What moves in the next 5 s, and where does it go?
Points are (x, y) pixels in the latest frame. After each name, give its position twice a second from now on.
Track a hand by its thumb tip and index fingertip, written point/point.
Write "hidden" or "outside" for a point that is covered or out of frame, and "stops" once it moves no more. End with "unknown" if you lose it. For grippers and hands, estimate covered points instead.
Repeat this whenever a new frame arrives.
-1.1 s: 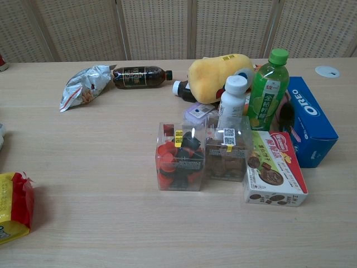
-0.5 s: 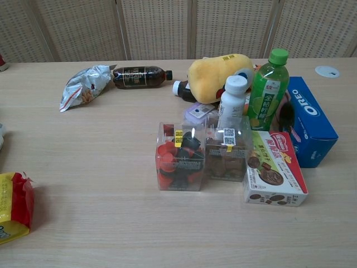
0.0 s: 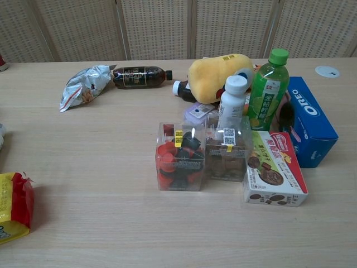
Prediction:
silver snack bag: (86, 87) (86, 87) (86, 87) (88, 88) (92, 98) (98, 113) (99, 116) (99, 118) (104, 125) (111, 130) (112, 130)
dark drink bottle with black cap: (141, 77) (141, 77) (141, 77) (141, 77) (141, 79) (141, 83) stops
five-fingered robot hand: outside (0, 87)/(18, 46) (49, 109)/(64, 64) (73, 120)/(85, 81) (76, 126)/(95, 85) (71, 125)/(99, 77) (70, 127)/(95, 81) (74, 140)/(100, 99) (79, 157)/(111, 113) (87, 157)/(120, 108) (98, 152)/(124, 102)

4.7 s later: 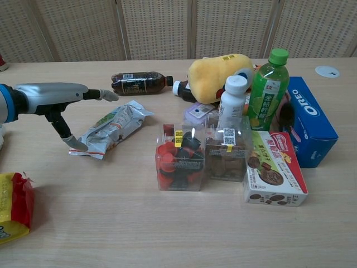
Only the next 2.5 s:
silver snack bag: (111, 130) (113, 131) (112, 134) (99, 105) (77, 59) (49, 3)
five-fingered robot hand: (86, 150)/(117, 99) (108, 153)/(130, 105) (113, 152)/(132, 114) (104, 115)/(118, 81) (96, 85)/(106, 51) outside

